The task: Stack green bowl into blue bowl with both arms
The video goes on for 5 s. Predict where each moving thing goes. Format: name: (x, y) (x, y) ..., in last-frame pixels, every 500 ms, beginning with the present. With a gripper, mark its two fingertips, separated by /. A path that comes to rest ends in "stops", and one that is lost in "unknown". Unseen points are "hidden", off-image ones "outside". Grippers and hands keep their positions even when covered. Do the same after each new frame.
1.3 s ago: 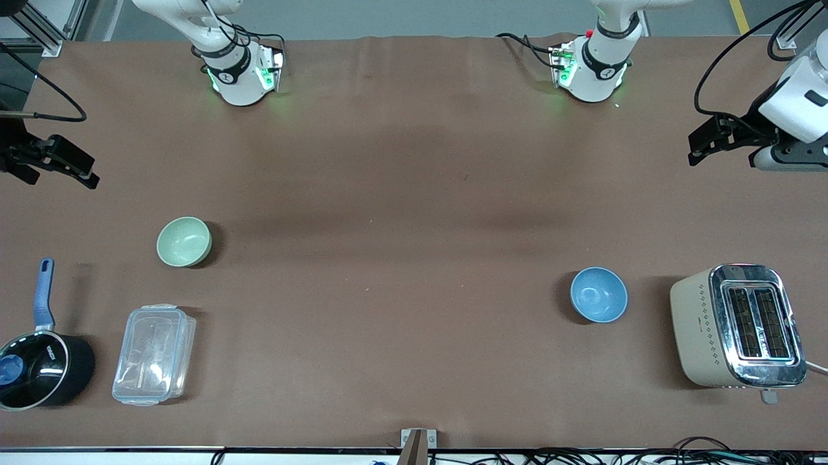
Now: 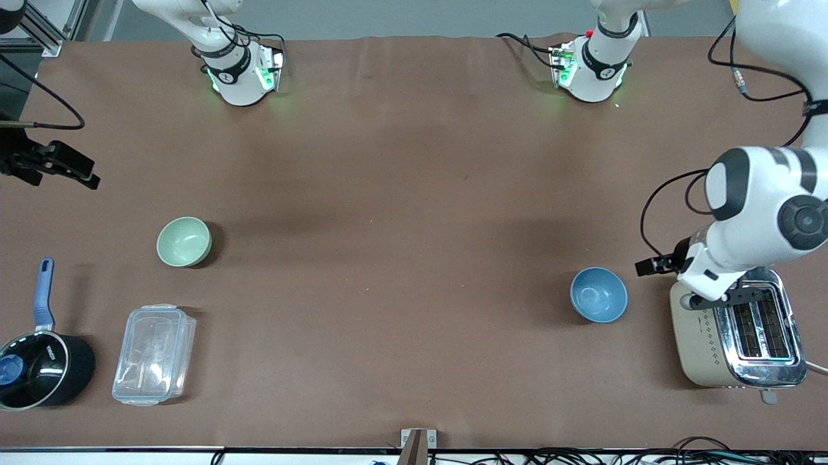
green bowl: (184, 242) (184, 242) (184, 242) (184, 242) (184, 242) (185, 242) (171, 246) (174, 243) (241, 241) (305, 234) (368, 228)
blue bowl: (599, 294) (599, 294) (598, 294) (587, 292) (527, 270) (441, 234) (394, 222) stops
robot's left gripper: (640, 272)/(680, 266) (622, 292)/(650, 286) (616, 294)/(636, 289) (619, 293)/(622, 292) (554, 271)/(556, 271) (458, 229)/(460, 229) (416, 219)/(417, 219) (404, 233)/(421, 232) (489, 274)/(532, 268) (609, 254)/(660, 252) (656, 211)/(709, 214)
robot's right gripper: (42, 181)/(95, 184) (53, 202)/(98, 202) (108, 221)/(140, 220) (145, 241)/(170, 238) (155, 243)/(176, 241) (171, 244)/(174, 244) (156, 252)/(157, 252) (153, 248)/(154, 248) (218, 241)/(220, 241) (306, 238)/(307, 238) (348, 227)/(350, 227)

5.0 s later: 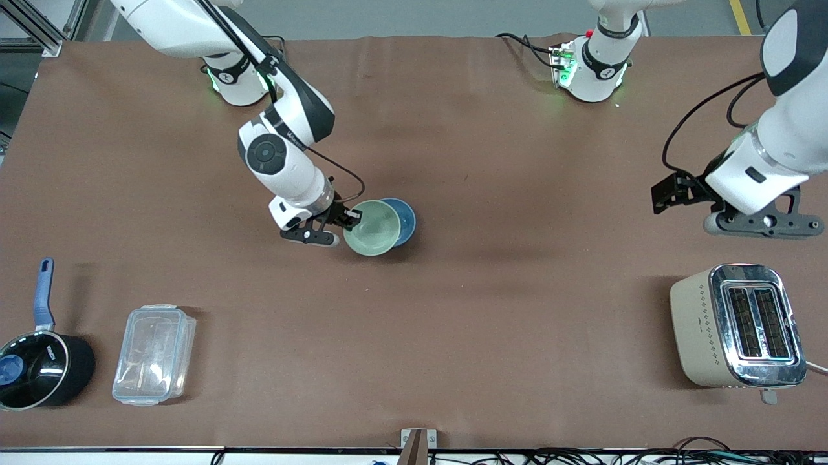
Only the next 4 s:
green bowl: (371, 227) (379, 223) (388, 218) stops
robot's left gripper: (657, 209)/(710, 212) (688, 175)/(743, 175) stops
robot's right gripper: (349, 227)/(351, 227) (364, 216)/(365, 216) (368, 217)/(370, 217) (365, 219)/(368, 219) (363, 219)/(369, 219) (320, 218)/(352, 222) (181, 218)/(228, 226) (41, 178)/(96, 183) outside/(39, 146)

